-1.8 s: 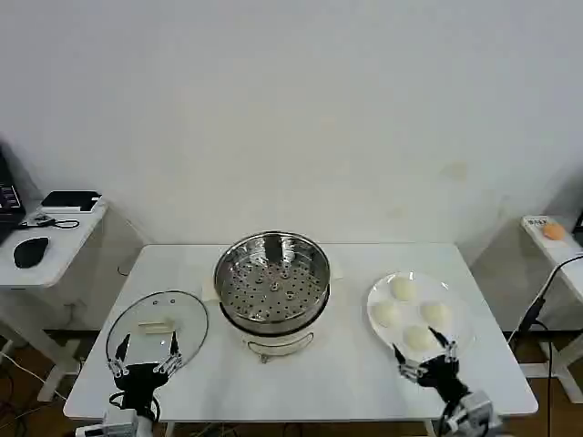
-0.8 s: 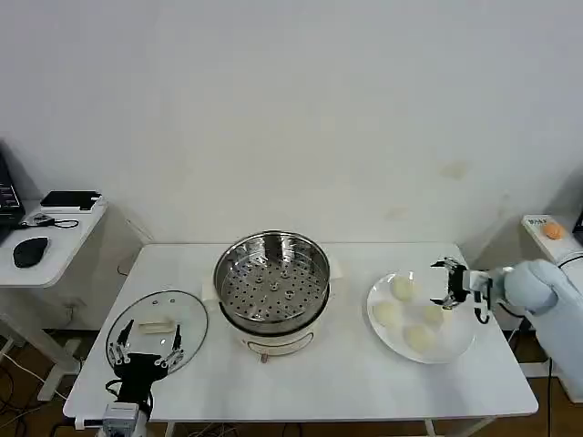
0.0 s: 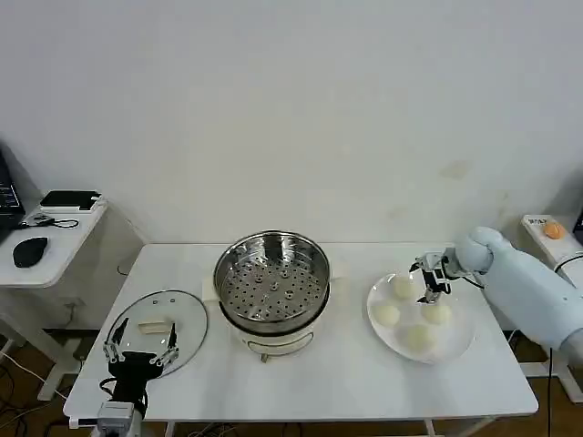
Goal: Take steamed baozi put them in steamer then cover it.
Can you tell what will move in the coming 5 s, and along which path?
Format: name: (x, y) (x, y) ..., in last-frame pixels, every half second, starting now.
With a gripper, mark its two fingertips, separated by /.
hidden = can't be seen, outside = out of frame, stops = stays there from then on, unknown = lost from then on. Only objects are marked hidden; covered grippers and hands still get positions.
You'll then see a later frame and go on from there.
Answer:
white baozi: (403, 289) (403, 289) (404, 289) (404, 285) (402, 258) (352, 221) (305, 232) (268, 252) (262, 261) stops
robot's left gripper: (132, 315)/(173, 319) (131, 316)/(172, 320) (130, 317)/(172, 321) (130, 316)/(172, 320) (129, 316)/(170, 321) (127, 316)/(168, 320) (115, 316)/(157, 319) (106, 319)/(150, 320) (104, 320)/(147, 321) stops
robot's right gripper: (412, 304)/(406, 279) (408, 302)/(403, 280) (407, 300)/(403, 282) (410, 293)/(406, 277) (400, 253)/(395, 235) (335, 226)/(326, 207) (287, 252)/(273, 237) (272, 266)/(256, 255) (274, 265)/(258, 256) (278, 266)/(253, 252) (307, 245)/(286, 223)

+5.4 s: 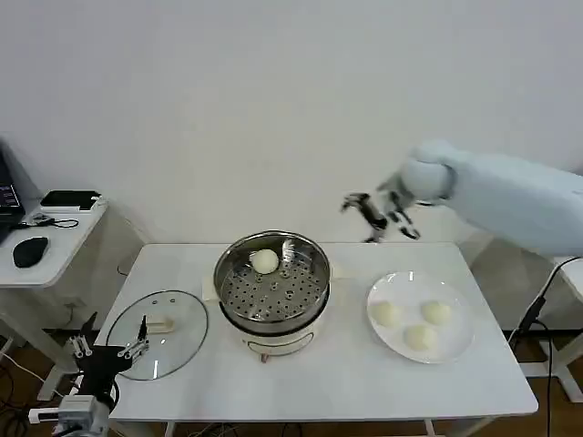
white baozi: (385, 313) (385, 313) (385, 313) (384, 313) (384, 312) (389, 299) (392, 269) (332, 235) (271, 248) (251, 263) (241, 276)
robot's right gripper: (388, 259)/(373, 232) (418, 316)/(407, 287) (403, 328)/(394, 301) (386, 327)/(378, 300) (385, 328)/(378, 306) (392, 318)/(385, 297) (387, 269)/(380, 246) (313, 245)/(308, 220) (256, 270)/(253, 247) (238, 289)/(236, 267) (234, 295)/(232, 272)

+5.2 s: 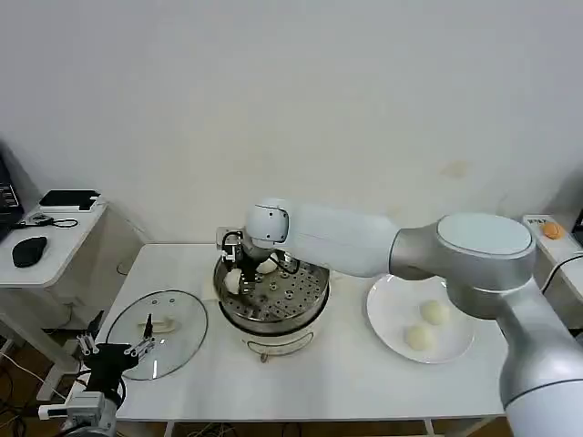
white baozi: (418, 338) (418, 338) (418, 338) (418, 338) (418, 338) (418, 338) (418, 338) (418, 312) (413, 279) (356, 239) (289, 259)
robot's left gripper: (107, 307)/(150, 310) (110, 307)/(152, 310) (122, 309)/(163, 312) (129, 315)/(169, 318) (125, 320)/(165, 323) (120, 319)/(161, 322) (120, 320)/(160, 323) (120, 318)/(160, 322) (119, 314)/(159, 318) (112, 312)/(154, 315) (104, 315)/(147, 317)
robot's right gripper: (236, 298)/(234, 270) (253, 281)/(248, 252) (342, 277)/(333, 247) (409, 316)/(399, 286) (428, 344)/(417, 315) (423, 350)/(413, 322) (417, 350)/(409, 327) (423, 339)/(415, 317) (406, 282)/(400, 260) (343, 249)/(333, 227) (289, 281)/(272, 262)

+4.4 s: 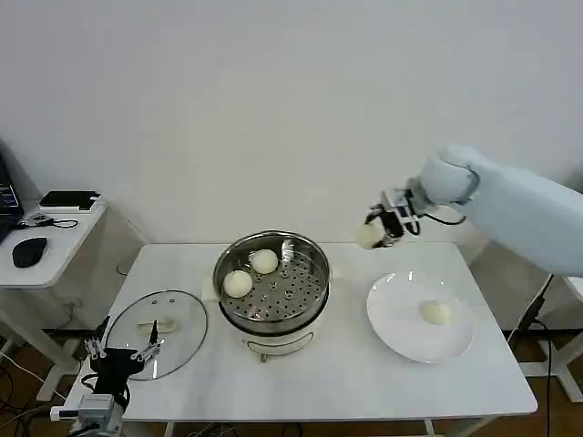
white baozi: (370, 235) (302, 255) (275, 282) (272, 300) stops
white baozi: (435, 312) (435, 312) (435, 312) (435, 312) (435, 312) (435, 312) (435, 312) (435, 312) (435, 312) (435, 312) (428, 296)
robot's left gripper: (114, 313)/(155, 316) (105, 314)/(148, 317) (101, 316)/(144, 318) (101, 316)/(144, 318) (102, 316)/(144, 318) (104, 310)/(147, 312) (118, 305)/(159, 309) (127, 306)/(166, 311) (127, 310)/(166, 314) (121, 311)/(160, 315) (120, 311)/(160, 315)
robot's right gripper: (358, 249)/(349, 227) (295, 273)/(280, 253) (280, 302)/(260, 286) (283, 315)/(261, 302) (285, 317)/(257, 301) (295, 280)/(272, 257) (377, 272)/(362, 245) (436, 311)/(426, 283) (450, 326)/(442, 299) (441, 328)/(433, 302) (439, 325)/(433, 306)

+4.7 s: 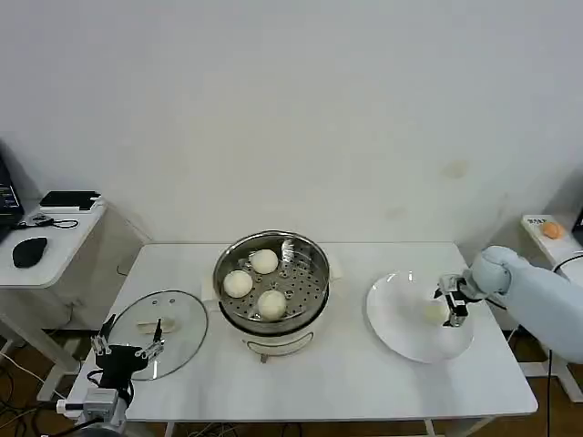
white baozi: (435, 312) (424, 285) (412, 258) (343, 233) (302, 253) (297, 271) (297, 275) stops
robot's left gripper: (120, 311)/(160, 315) (119, 310)/(159, 314) (121, 307)/(161, 311) (122, 305)/(162, 309) (116, 303)/(157, 306) (114, 303)/(155, 306) (113, 304)/(154, 307) (116, 303)/(157, 306) (119, 302)/(160, 305) (117, 306)/(156, 311) (119, 315)/(146, 332)
robot's right gripper: (439, 326)/(433, 304) (439, 321)/(434, 302) (408, 267)/(404, 246) (335, 243)/(331, 221) (295, 272)/(294, 250) (296, 286)/(296, 265) (295, 287)/(295, 260) (290, 265)/(293, 236) (276, 236)/(293, 208) (341, 235)/(372, 219) (413, 274)/(449, 268)

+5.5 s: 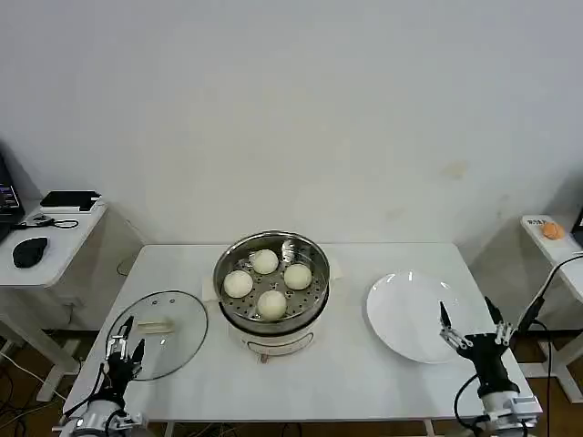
glass lid with cream handle: (157, 335) (157, 335) (153, 332) (149, 329) (146, 326) (157, 299) (169, 272) (210, 263) (244, 260) (264, 269) (271, 275)
robot's left gripper: (139, 320)/(149, 340) (153, 310)/(158, 330) (155, 300)/(160, 320) (157, 307)/(157, 307) (149, 301)/(149, 301) (127, 274)/(127, 274) (164, 243)/(164, 243) (224, 228)/(224, 228) (244, 231)/(244, 231) (263, 238)/(263, 238) (274, 243)/(274, 243)
robot's right gripper: (446, 298)/(485, 295) (455, 313)/(495, 311) (458, 319)/(498, 317) (456, 322)/(495, 321) (450, 323)/(489, 321) (438, 329)/(475, 326) (430, 334)/(466, 330) (418, 341)/(454, 336) (408, 347)/(443, 341) (401, 349)/(435, 343) (397, 351)/(431, 345)

